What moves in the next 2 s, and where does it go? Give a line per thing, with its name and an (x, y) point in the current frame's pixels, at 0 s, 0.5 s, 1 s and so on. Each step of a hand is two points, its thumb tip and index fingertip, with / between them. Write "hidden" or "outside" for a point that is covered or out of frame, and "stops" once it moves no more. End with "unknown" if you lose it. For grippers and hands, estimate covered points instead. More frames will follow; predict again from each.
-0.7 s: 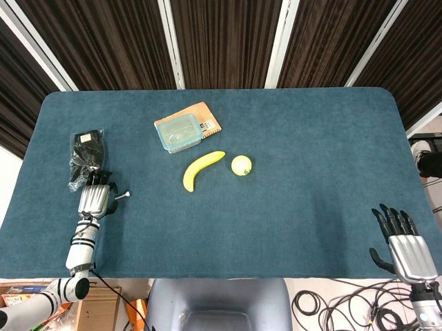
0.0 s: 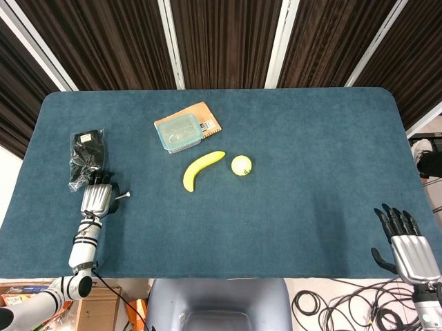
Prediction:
small silver metal bolt: (123, 196) (125, 194) (125, 191) (126, 188) (127, 186)
left robot hand: (115, 183)/(113, 174) (116, 181)/(114, 171) (118, 177)/(116, 167) (121, 174)/(119, 163) (124, 170)/(122, 161)

